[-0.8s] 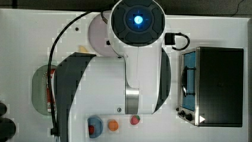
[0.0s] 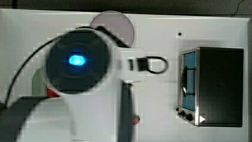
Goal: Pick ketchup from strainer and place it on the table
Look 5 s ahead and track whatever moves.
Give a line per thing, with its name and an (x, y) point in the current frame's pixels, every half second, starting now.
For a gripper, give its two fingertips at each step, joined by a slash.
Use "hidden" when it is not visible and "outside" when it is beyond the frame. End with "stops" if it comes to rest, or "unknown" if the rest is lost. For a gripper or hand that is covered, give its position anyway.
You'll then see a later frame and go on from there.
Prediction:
red ketchup bottle: (54, 89) (54, 89) (54, 89) (54, 89) (54, 89) (54, 89) hidden (51, 91) (41, 86) (85, 71) (131, 64)
gripper: (120, 81)/(97, 63) (66, 87)/(42, 80) (35, 94)/(12, 93) (54, 98)/(35, 98) (62, 95)/(45, 94) (61, 87)/(44, 86) (60, 87)/(48, 86) (57, 90)/(45, 88) (42, 86)/(27, 83) (81, 59)/(66, 54) (151, 56)/(137, 50)

